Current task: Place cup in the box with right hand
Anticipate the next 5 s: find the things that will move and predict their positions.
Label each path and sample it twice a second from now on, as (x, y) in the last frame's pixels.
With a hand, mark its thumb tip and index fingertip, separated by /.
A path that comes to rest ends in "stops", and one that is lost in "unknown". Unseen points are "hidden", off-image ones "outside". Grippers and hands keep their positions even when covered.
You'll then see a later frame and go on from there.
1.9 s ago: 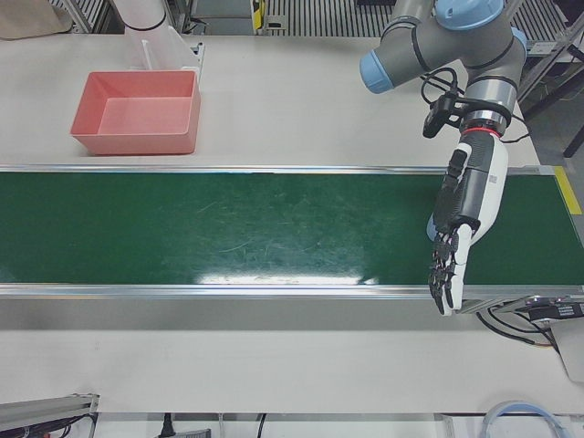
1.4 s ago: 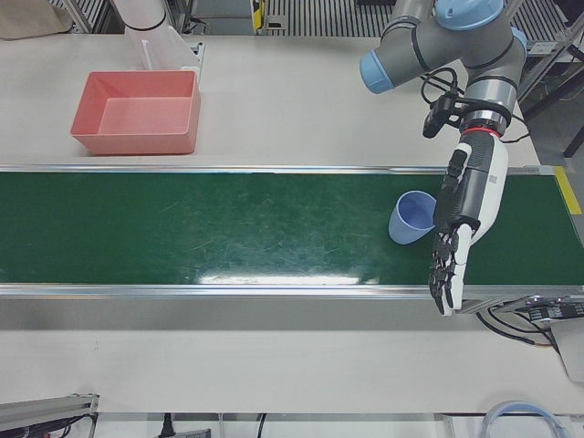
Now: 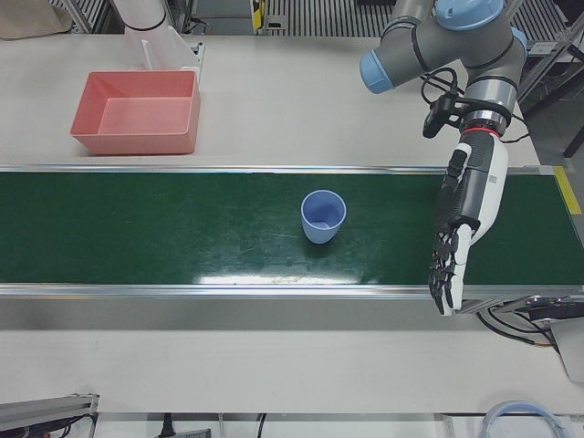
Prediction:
blue plastic cup: (323, 216) (293, 216) (263, 216) (233, 215) (194, 215) (155, 215) (117, 215) (80, 215) (45, 215) (26, 219) (8, 223)

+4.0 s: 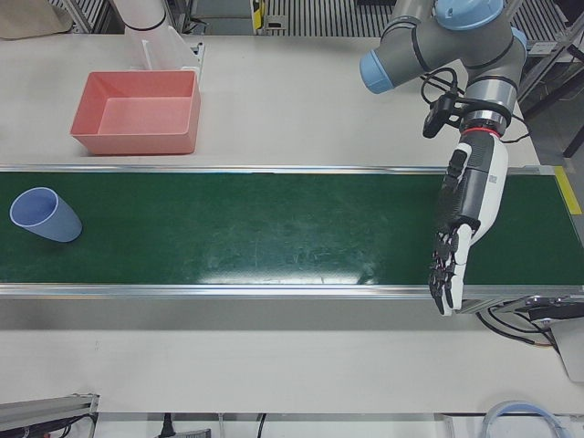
blue plastic cup: (46, 214) (27, 218) (9, 222) hidden hidden hidden hidden hidden hidden hidden hidden

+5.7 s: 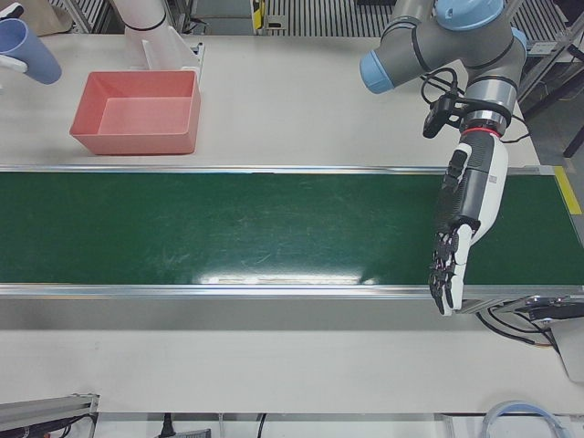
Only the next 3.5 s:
blue plastic cup: (26, 51) (87, 70) (148, 89) (179, 99) stops
left robot hand: (25, 68)/(20, 10) (19, 66)/(16, 22) (13, 64)/(13, 35) outside outside outside outside outside

